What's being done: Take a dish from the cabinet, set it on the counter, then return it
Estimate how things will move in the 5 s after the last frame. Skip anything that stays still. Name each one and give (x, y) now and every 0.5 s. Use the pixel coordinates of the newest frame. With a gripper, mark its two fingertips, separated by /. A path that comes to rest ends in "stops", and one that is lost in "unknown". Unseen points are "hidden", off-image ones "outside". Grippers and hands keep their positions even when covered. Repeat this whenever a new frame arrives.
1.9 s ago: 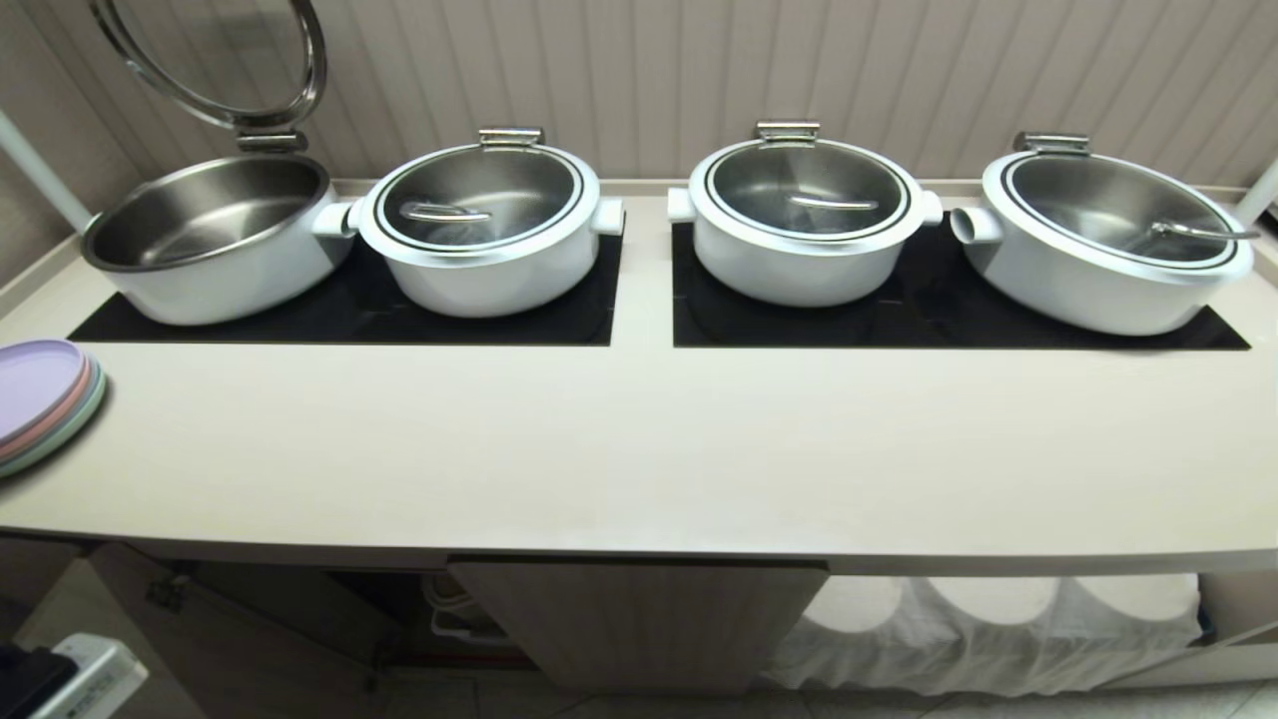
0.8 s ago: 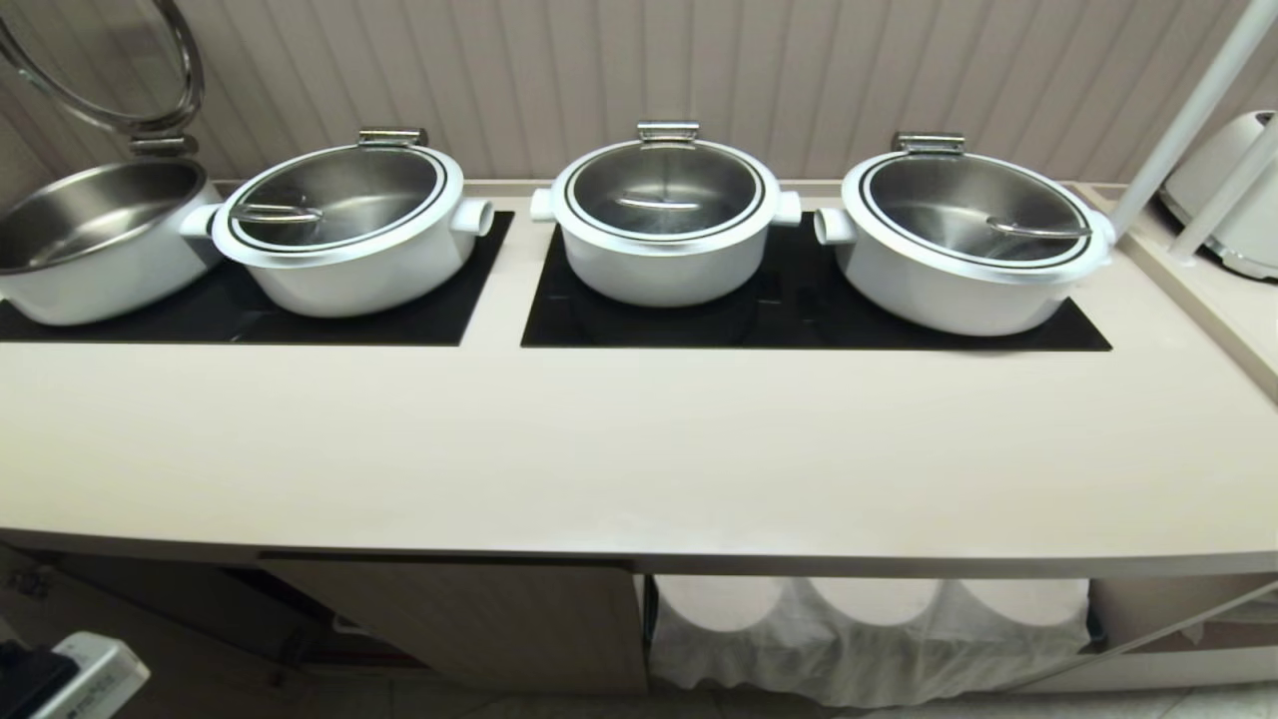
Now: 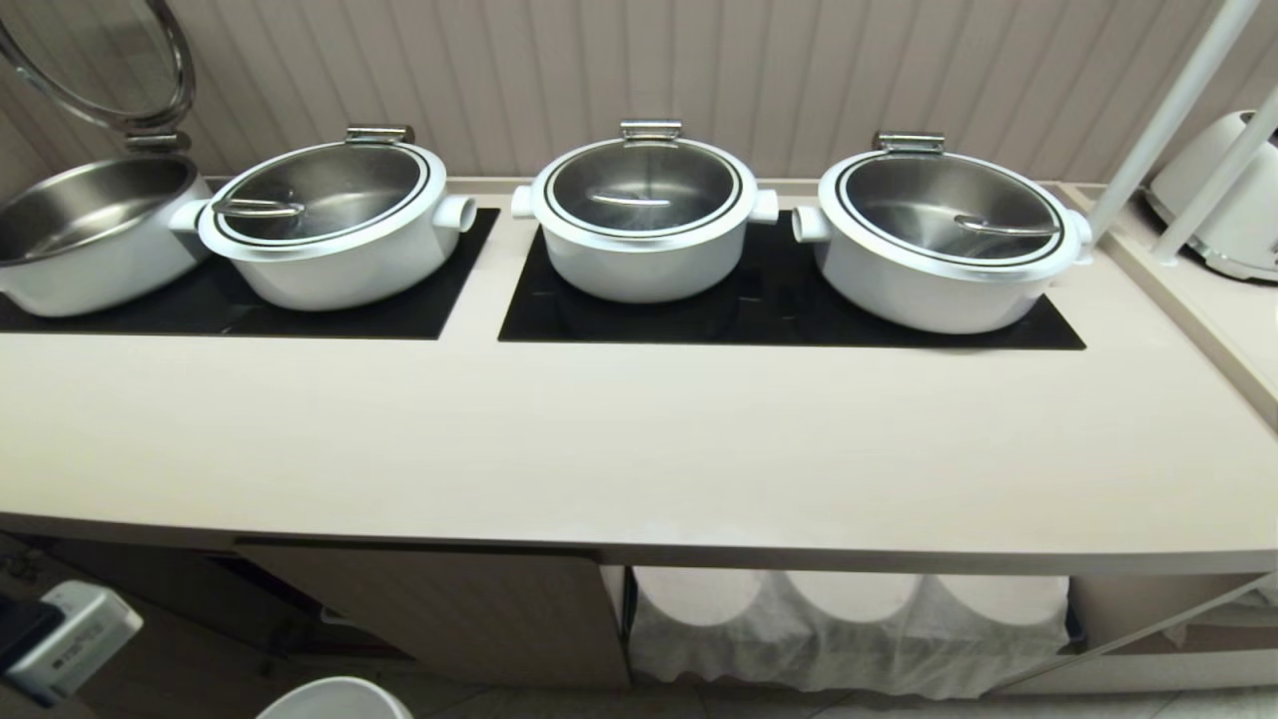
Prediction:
white bowl: (323, 717) (373, 644) (456, 535) (531, 468) (562, 455) (589, 440) (607, 436) (615, 437) stops
robot's left gripper: outside (270, 650)/(275, 651) (387, 498)/(391, 498) (472, 443)/(476, 443) (489, 447)/(493, 447) (525, 429)/(529, 429) (543, 431)/(547, 430) (551, 431)/(554, 430) (554, 432)/(558, 432) (556, 434)/(559, 433) (531, 436)/(589, 426)

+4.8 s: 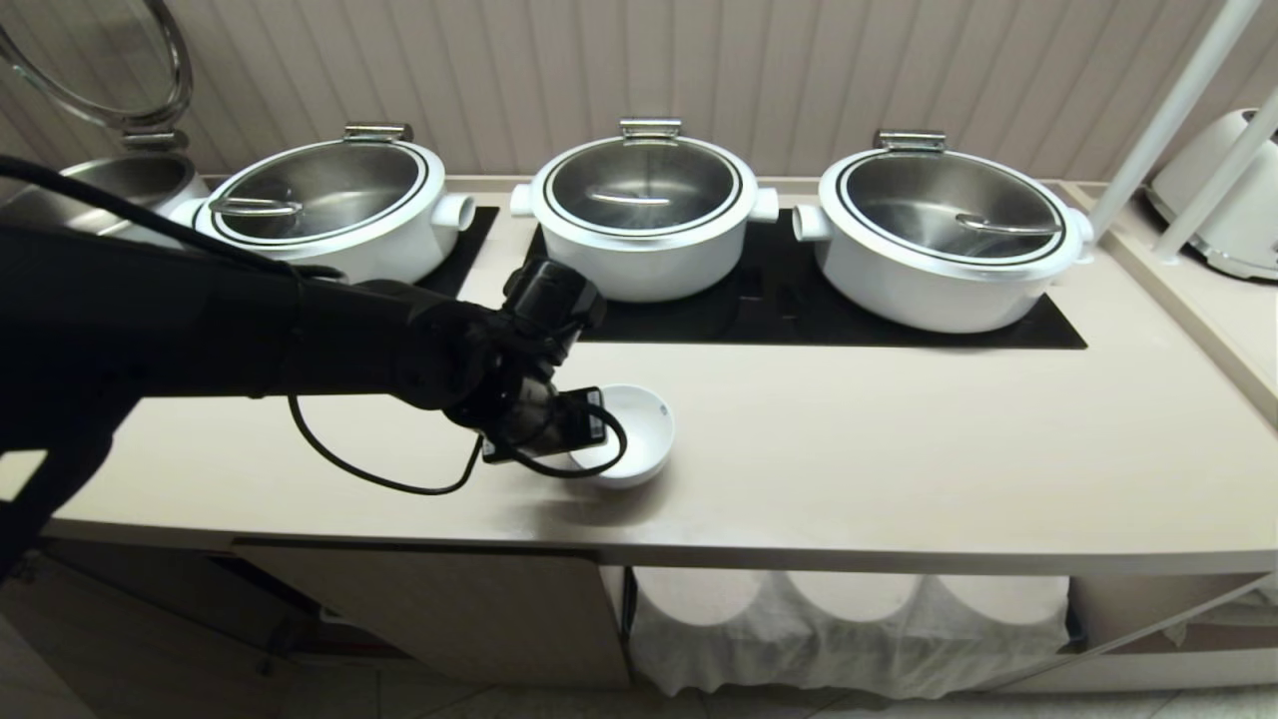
robot's left gripper: (538, 438)/(580, 431) (526, 425)/(599, 412) (514, 411)/(602, 393) (519, 394)/(584, 380) (526, 402)/(529, 402) (438, 431)/(441, 431) (278, 518)/(283, 518) (83, 666)/(87, 664) outside outside outside

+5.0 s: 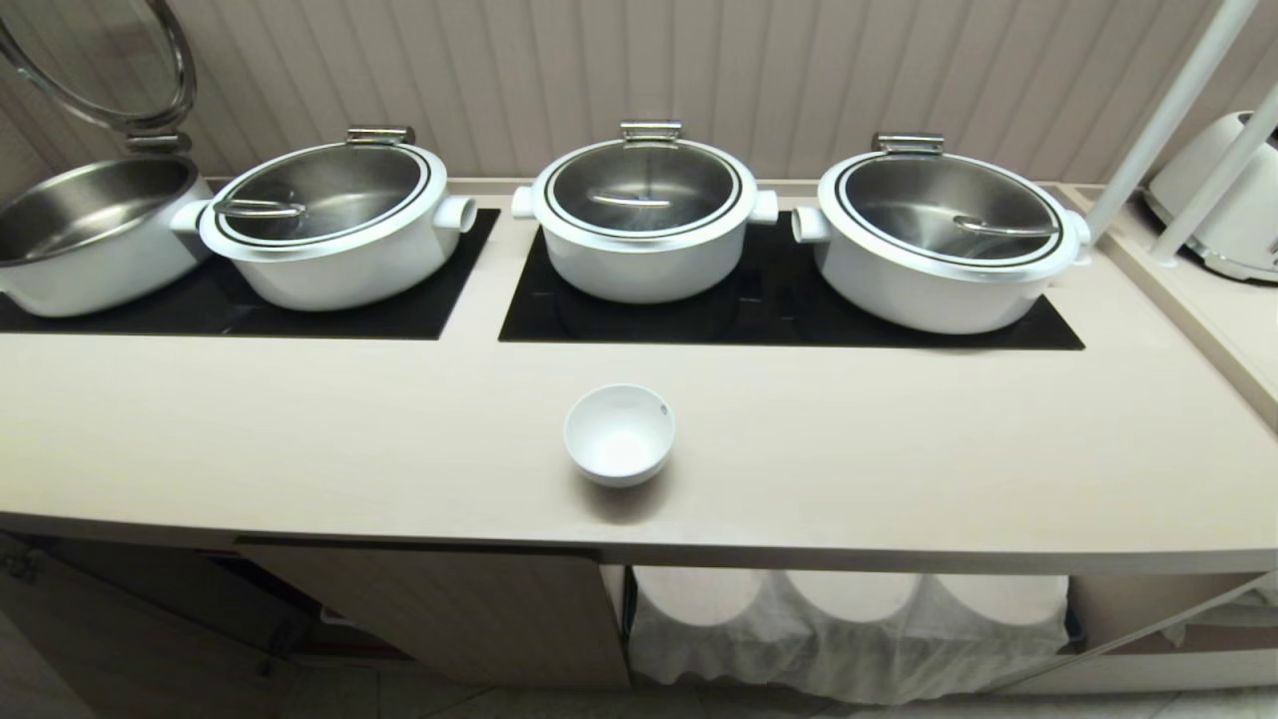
robot's left gripper: outside outside outside outside outside outside outside outside (68, 256)/(73, 257) (257, 254)/(261, 255) (361, 234)/(364, 234)

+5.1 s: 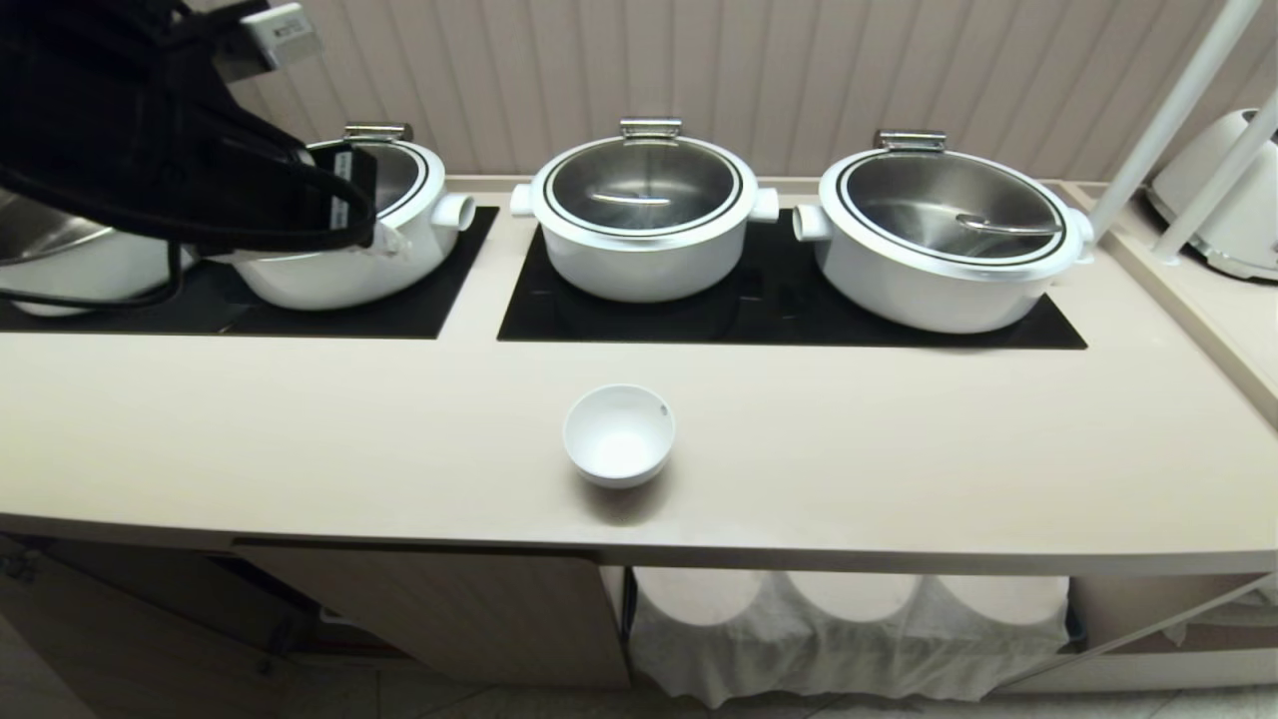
robot's left gripper: (385, 246)/(388, 245) (468, 338)/(471, 338) (519, 381)/(548, 379) (514, 398)/(595, 392) (514, 421)/(609, 417) (507, 439)/(603, 437) (521, 440)/(615, 436) (527, 444)/(620, 439) (522, 444)/(615, 440) (521, 445)/(614, 440) (543, 444)/(592, 441)

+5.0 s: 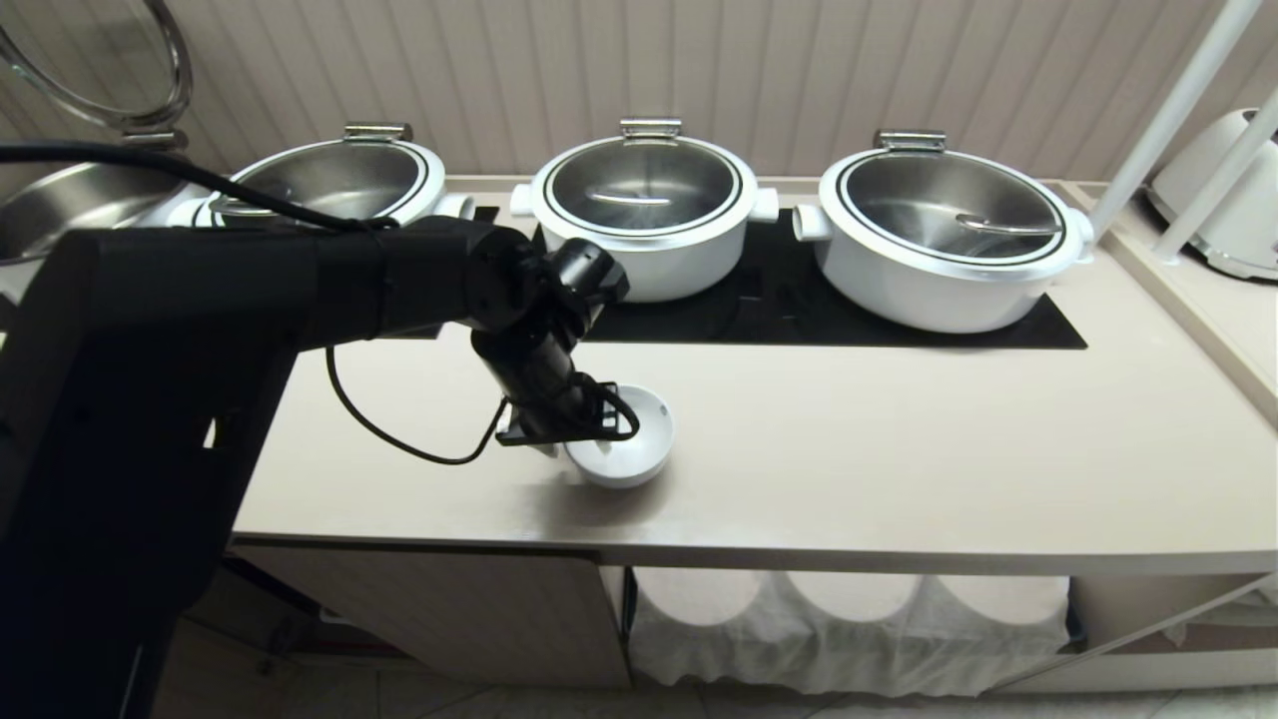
white bowl: (619, 435) (626, 443) (624, 440) (623, 429) (609, 421) (572, 437) (522, 466) (473, 506) (425, 567) (394, 631) (359, 681)
robot's left gripper: (543, 444)/(592, 441) (562, 443)/(566, 443) (562, 443)/(566, 443) (560, 434)/(564, 433) (555, 427)/(559, 426) (503, 443)/(507, 442) (453, 470)/(458, 468) (403, 516)/(408, 515) (356, 574)/(362, 572) (321, 633)/(327, 631) (279, 690)/(286, 688)

